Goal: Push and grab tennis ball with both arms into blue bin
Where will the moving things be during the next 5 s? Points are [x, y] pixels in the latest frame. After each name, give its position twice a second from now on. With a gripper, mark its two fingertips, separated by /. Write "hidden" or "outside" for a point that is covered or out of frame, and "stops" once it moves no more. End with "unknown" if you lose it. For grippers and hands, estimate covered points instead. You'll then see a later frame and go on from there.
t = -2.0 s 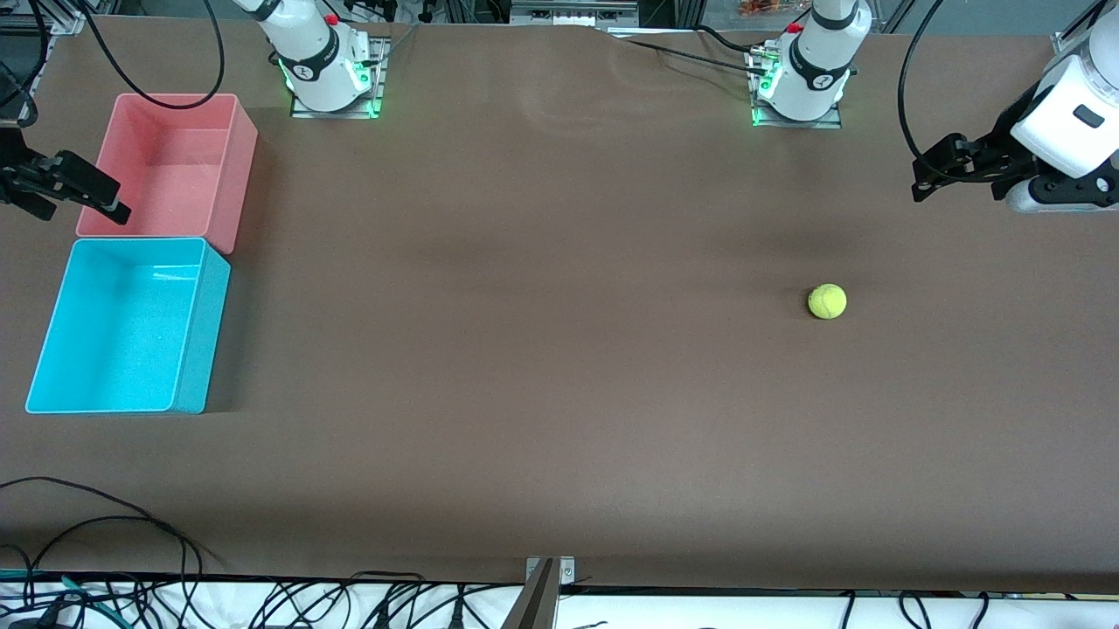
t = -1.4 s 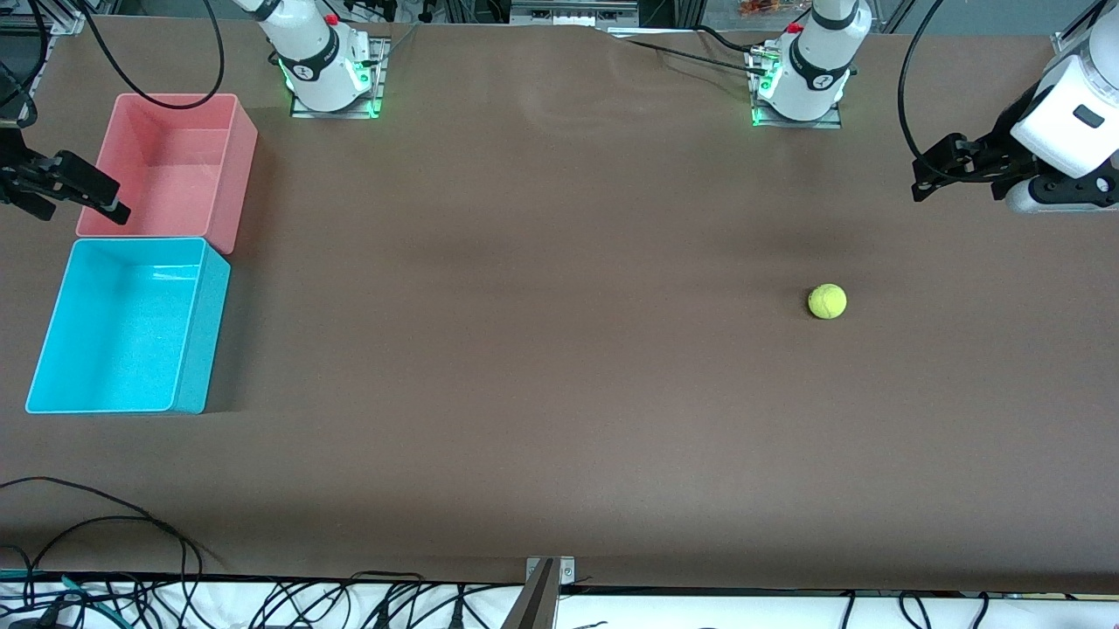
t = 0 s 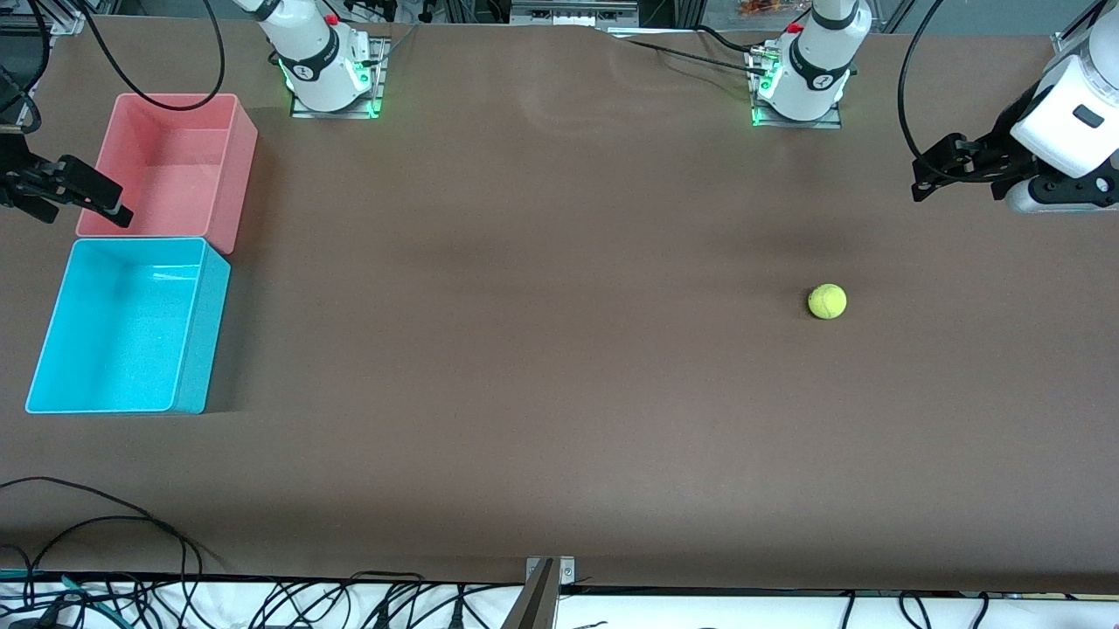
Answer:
robot's left gripper: [918, 192]/[990, 192] [918, 192]/[990, 192] [918, 192]/[990, 192] [918, 192]/[990, 192] [917, 192]/[989, 192] [917, 192]/[989, 192] [917, 192]/[989, 192] [918, 193]/[990, 193] [928, 204]/[998, 201] [929, 230]/[995, 224] [920, 242]/[983, 236]

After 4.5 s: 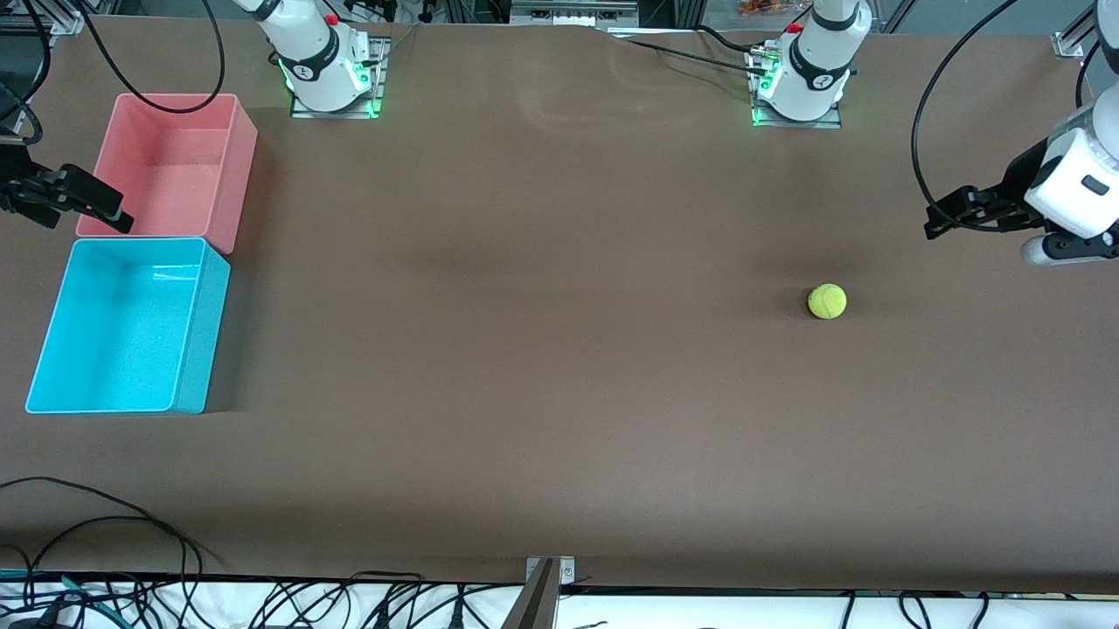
robot's left gripper: [929, 230]/[995, 225] [920, 242]/[984, 236] [924, 267]/[984, 260] [907, 261]/[964, 254] [897, 257]/[951, 262] [885, 261]/[930, 268] [885, 262]/[896, 267] [900, 272]/[900, 272] [888, 292]/[889, 292] [872, 301]/[872, 302] [857, 303]/[857, 303]

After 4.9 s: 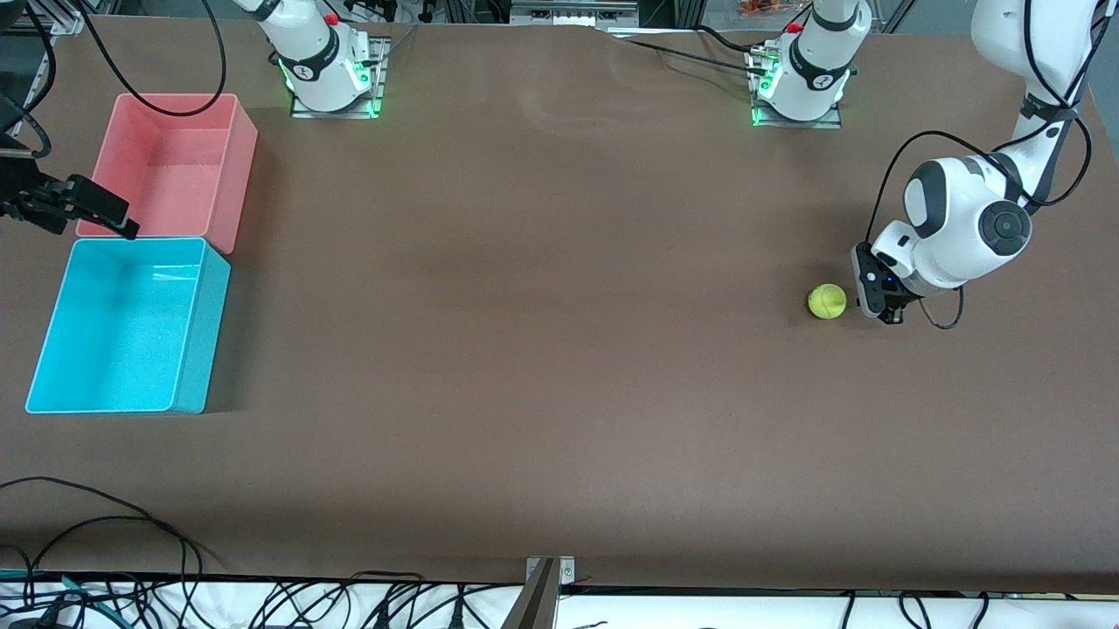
yellow tennis ball: [827, 301] [827, 301] [827, 301] [827, 301] [818, 300] [681, 288] [543, 276] [417, 261] [314, 243] [250, 225] [270, 216]
robot's left gripper: [859, 303]/[859, 304] [854, 306]/[854, 307] [852, 306]/[852, 307] [848, 307]/[848, 308] [836, 308]/[836, 309] [735, 304]/[735, 305] [767, 314]/[768, 315] [786, 314]/[787, 317] [785, 311]/[788, 319] [785, 297]/[799, 333] [832, 280]/[857, 325]

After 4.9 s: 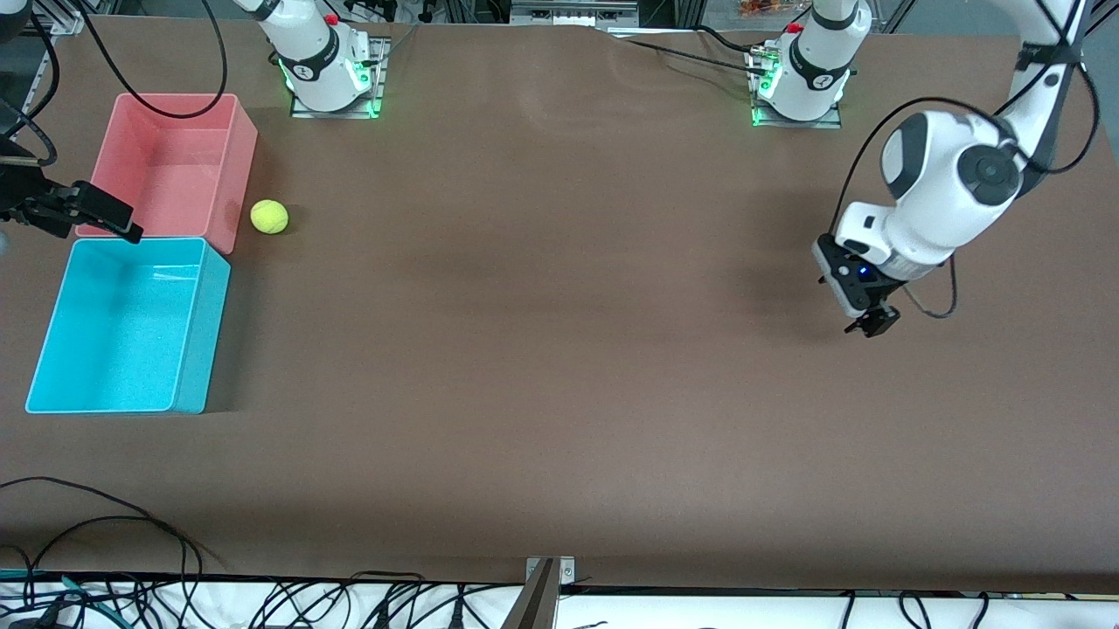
robot's left gripper: [822, 283]/[845, 328] [860, 286]/[891, 331] [907, 262]/[943, 314] [963, 220]/[1007, 276] [967, 186]/[1032, 233] [949, 167]/[1021, 194] [957, 162]/[1029, 178] [960, 169]/[1028, 178] [952, 187]/[1015, 196] [950, 184]/[1014, 193] [943, 182]/[1015, 190]
robot's right gripper: [70, 232]/[136, 236] [72, 231]/[137, 236] [86, 231]/[153, 225] [111, 250]/[168, 217] [143, 258]/[189, 216] [177, 246]/[214, 202] [206, 242]/[236, 198] [208, 242]/[236, 200] [214, 236]/[240, 195] [212, 226]/[235, 185] [223, 221]/[245, 181]

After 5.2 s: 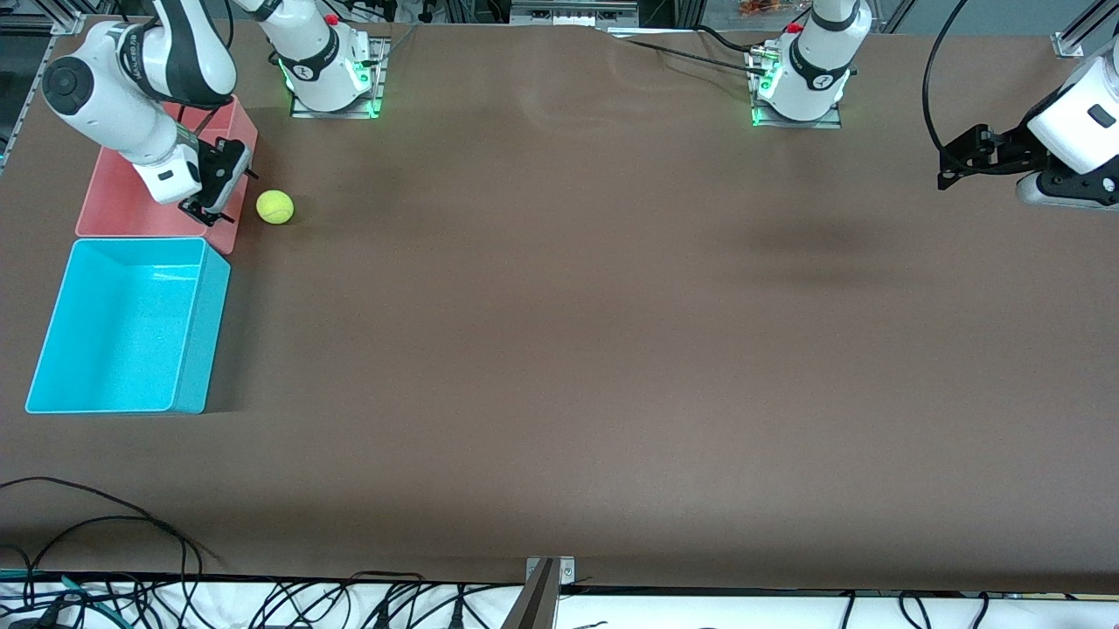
yellow tennis ball: [274, 206] [274, 206] [274, 208] [274, 210] [276, 210] [275, 212] [275, 213] [280, 212] [275, 217] [240, 226] [143, 250]
robot's right gripper: [230, 219]/[251, 180] [247, 228]/[268, 191] [257, 236]/[277, 200] [257, 236]/[278, 200] [260, 232]/[281, 196] [260, 227]/[281, 190] [261, 227]/[281, 191] [270, 226]/[283, 200] [271, 228]/[288, 202] [231, 236]/[255, 209] [102, 257]/[137, 236]

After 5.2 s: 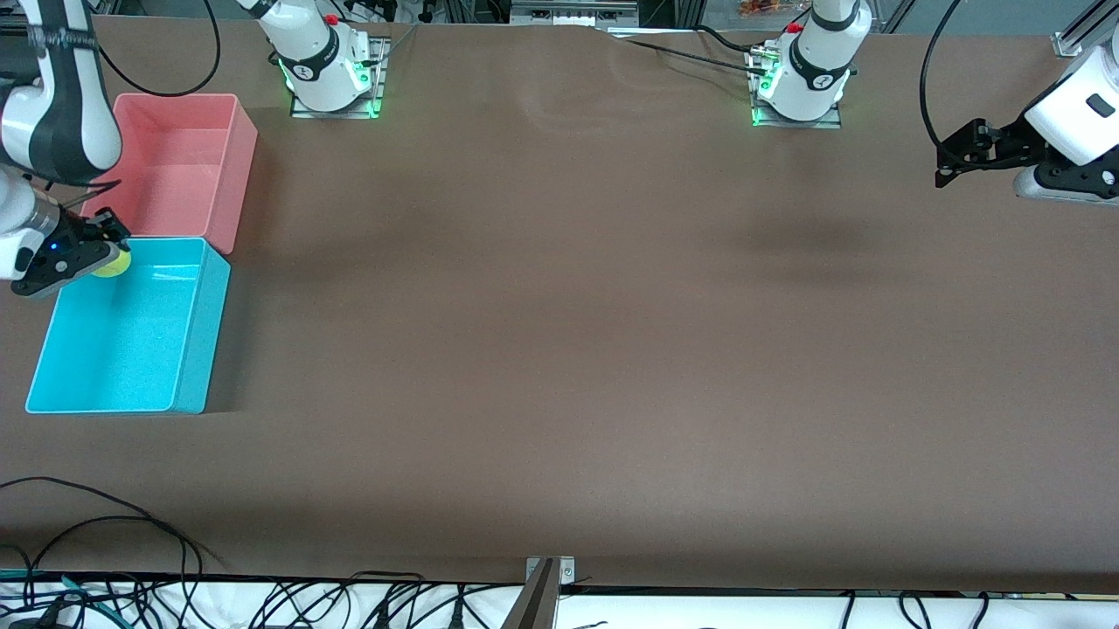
yellow tennis ball: [110, 259] [112, 277] [120, 284] [128, 291] [136, 294] stops
robot's right gripper: [86, 267]/[123, 248] [89, 285]/[123, 269] [100, 290]/[133, 276] [108, 296]/[141, 283] [104, 300]/[149, 284] [100, 301]/[149, 284] [90, 305]/[140, 288] [79, 311]/[130, 294] [69, 318]/[125, 296] [87, 316]/[147, 290] [105, 277]/[175, 255]

